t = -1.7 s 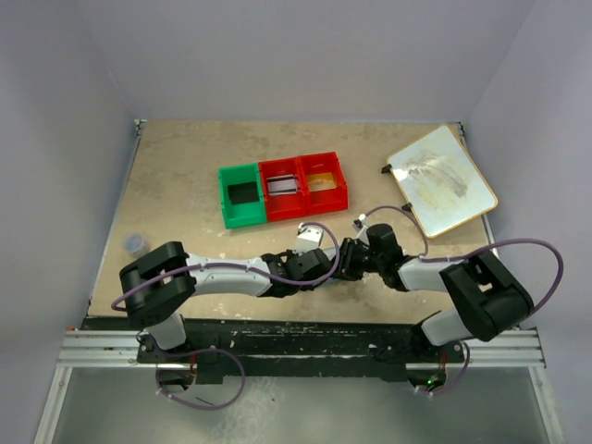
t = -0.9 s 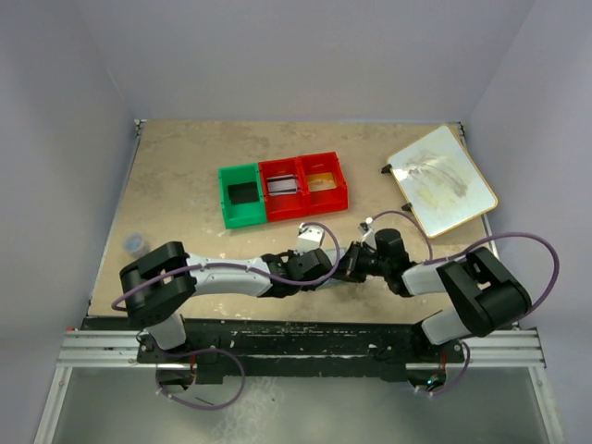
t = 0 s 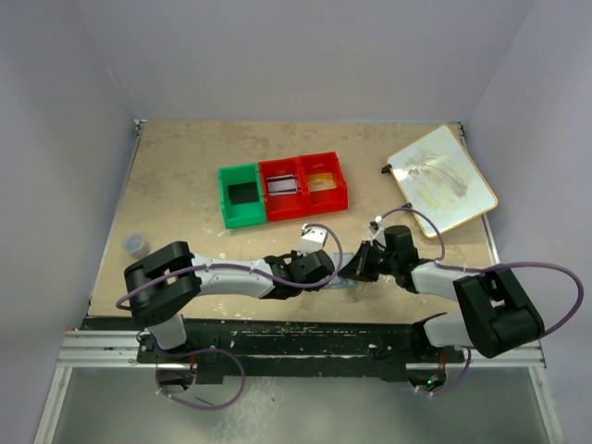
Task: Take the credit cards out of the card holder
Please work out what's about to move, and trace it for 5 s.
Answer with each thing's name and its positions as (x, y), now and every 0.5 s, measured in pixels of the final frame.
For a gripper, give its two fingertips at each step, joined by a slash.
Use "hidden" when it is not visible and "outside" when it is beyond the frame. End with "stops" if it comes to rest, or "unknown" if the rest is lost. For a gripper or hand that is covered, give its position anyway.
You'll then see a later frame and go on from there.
silver card with black stripe: (341, 266) (341, 266) (341, 266) (341, 266) (343, 264) (346, 232) (316, 193) (285, 178) (282, 183) stops
left gripper: (328, 279)/(330, 267) (332, 280)/(335, 268) (335, 281)/(339, 269) (334, 281)/(338, 270) (330, 281)/(334, 269) (316, 274)/(321, 263) (265, 264)/(273, 247) (242, 271)/(251, 251) (231, 274)/(236, 250) (223, 279)/(226, 250) (225, 278)/(227, 250)
right gripper: (339, 270)/(340, 275) (343, 271)/(343, 275) (345, 271)/(346, 276) (346, 268)/(347, 275) (347, 263)/(347, 268) (349, 233)/(350, 236) (319, 194)/(321, 198) (285, 174)/(286, 178) (280, 180)/(281, 183) (276, 184)/(277, 190) (276, 181)/(277, 189)

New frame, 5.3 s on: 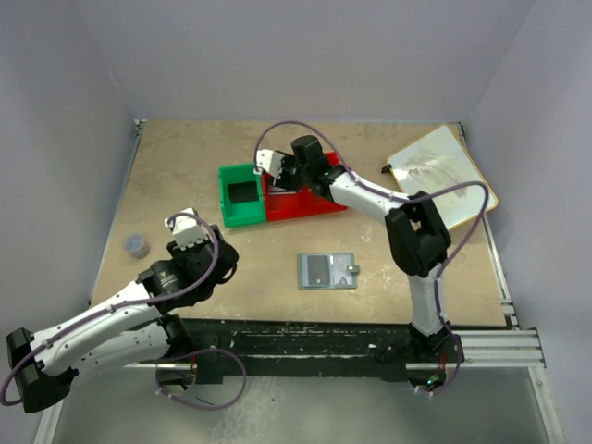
silver printed card: (342, 271) (342, 271) (342, 270) (342, 269) hidden hidden (314, 274) (314, 275) (314, 276) (315, 277) (320, 278)
black card: (317, 270) (317, 270) (318, 271) (318, 272) hidden hidden (338, 282) stops
left gripper: (227, 277)/(228, 250) (275, 261)/(283, 247) (313, 262)/(324, 257) (318, 275)/(328, 268) (326, 293)/(337, 282) (328, 303)/(339, 290) (298, 274)/(306, 266) (303, 272)/(311, 266) stops
right gripper: (276, 179)/(278, 188) (319, 225)/(326, 237) (333, 278)/(347, 289) (331, 274)/(343, 285) (331, 253)/(339, 266) (330, 240)/(336, 253) (326, 266)/(339, 275) (319, 270)/(333, 279) (320, 272)/(331, 280) (321, 274)/(328, 280) (326, 277)/(329, 281)

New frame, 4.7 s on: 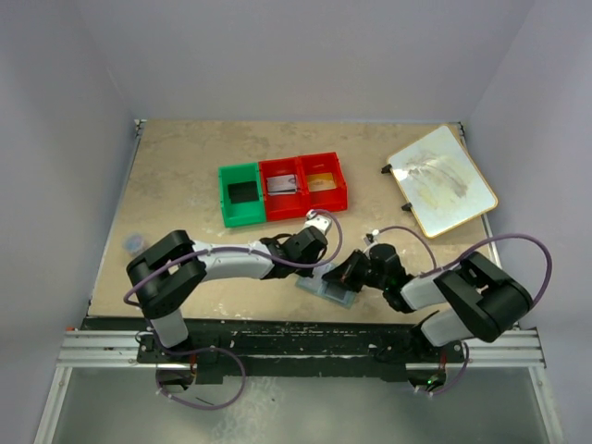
silver printed card: (316, 277) (322, 279) (328, 280) (328, 280) (328, 280) (327, 277) (350, 241) (336, 213) (298, 183) (280, 179) (281, 184)
left gripper: (305, 277)/(313, 270) (303, 277)/(311, 270) (303, 278)/(310, 271) (309, 281)/(316, 273) (313, 284)/(321, 276) (311, 285)/(318, 277) (302, 279)/(309, 270) (265, 275)/(274, 255) (252, 282)/(261, 261) (239, 283)/(239, 251) (229, 275)/(212, 232)
right gripper: (323, 276)/(327, 279) (329, 278)/(332, 282) (334, 280)/(336, 284) (333, 278)/(335, 281) (331, 275)/(333, 279) (329, 271)/(331, 275) (353, 240)/(355, 244) (339, 213)/(340, 217) (302, 183)/(303, 186) (282, 178)/(284, 182) (278, 182)/(279, 186)

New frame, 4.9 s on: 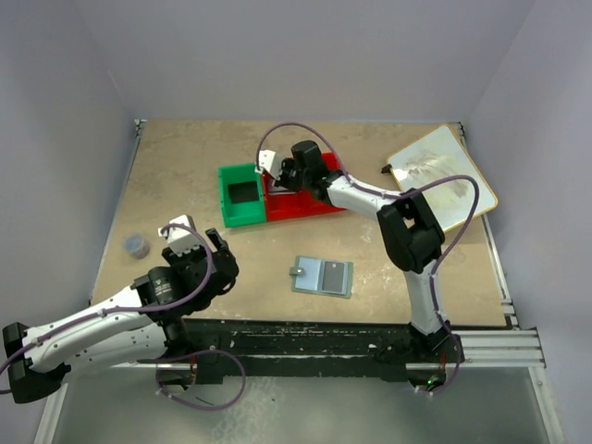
black card: (334, 277) (334, 277) (334, 277) (334, 277) (334, 277) (334, 277) (332, 273) (328, 268) stops
left gripper: (229, 275)/(212, 232) (229, 274)/(211, 231) (229, 273)/(209, 231) (252, 272)/(239, 239) (284, 271)/(282, 251) (316, 269)/(324, 263) (315, 274)/(325, 270) (306, 278)/(315, 273) (301, 280)/(310, 275) (297, 282)/(305, 275) (293, 283)/(301, 275)
right gripper: (278, 181)/(279, 185) (275, 183)/(276, 188) (271, 185)/(273, 191) (286, 213)/(291, 219) (309, 250)/(319, 258) (332, 287)/(346, 296) (334, 285)/(349, 295) (332, 271)/(348, 280) (331, 264)/(346, 273) (329, 263)/(343, 271) (328, 262)/(341, 269)

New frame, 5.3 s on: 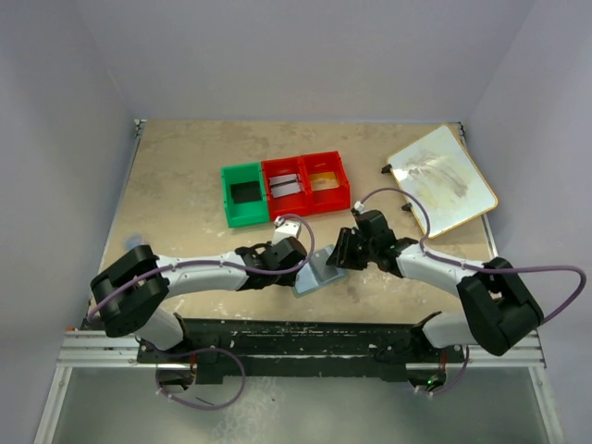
black card: (324, 265) (323, 265) (320, 265) (315, 267) (301, 275) (301, 275) (303, 274) (305, 273) (308, 272) stops
right gripper: (327, 262)/(339, 268) (325, 263)/(337, 268) (318, 265)/(330, 270) (311, 268)/(322, 272) (308, 270)/(319, 275) (309, 270)/(321, 274) (308, 272)/(318, 277) (311, 273)/(318, 277) (316, 272)/(319, 276) stops

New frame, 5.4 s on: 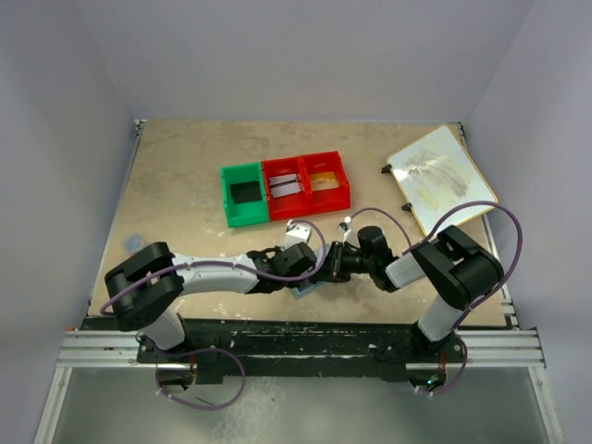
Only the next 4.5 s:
black card: (313, 271) (313, 270) (314, 270) (315, 269) (317, 266) (317, 264) (317, 249) (307, 218) (265, 179) (240, 179)
left gripper: (300, 286)/(308, 277) (302, 286)/(310, 278) (303, 286)/(311, 278) (303, 287)/(312, 278) (303, 287)/(312, 278) (302, 287)/(311, 278) (286, 284)/(294, 272) (259, 277)/(265, 254) (233, 277)/(218, 241) (222, 275)/(193, 237)
right gripper: (314, 272)/(319, 278) (317, 271)/(320, 277) (319, 269)/(322, 275) (321, 268)/(323, 273) (322, 263)/(324, 269) (322, 258)/(324, 263) (323, 243)/(324, 246) (313, 215)/(315, 219) (271, 180)/(272, 184) (246, 177)/(247, 180)

